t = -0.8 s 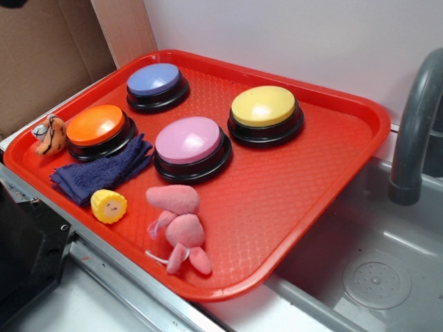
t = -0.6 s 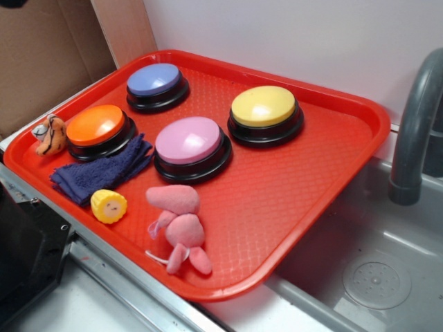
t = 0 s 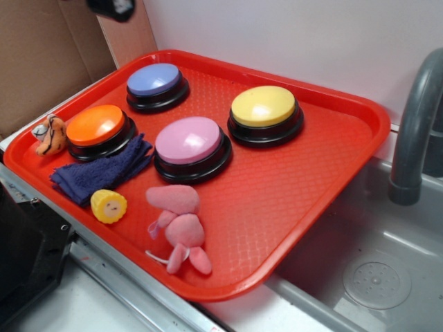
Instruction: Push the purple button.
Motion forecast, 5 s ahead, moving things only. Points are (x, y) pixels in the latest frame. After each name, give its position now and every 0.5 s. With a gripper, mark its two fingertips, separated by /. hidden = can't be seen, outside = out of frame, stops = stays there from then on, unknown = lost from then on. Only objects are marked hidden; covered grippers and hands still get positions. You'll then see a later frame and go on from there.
purple button with black base: (157, 89) (157, 89) (157, 89) (157, 89) (157, 89) (158, 89) (162, 83) (167, 76) stops
robot's right gripper: (62, 2)/(107, 18) (107, 17)/(152, 29) (57, 41)/(104, 44) (57, 41)/(104, 44) (111, 72)/(150, 74) (127, 84)/(166, 91) (123, 93)/(160, 100) (96, 61)/(137, 71) (83, 44)/(125, 53) (89, 43)/(131, 52) (81, 45)/(124, 52)

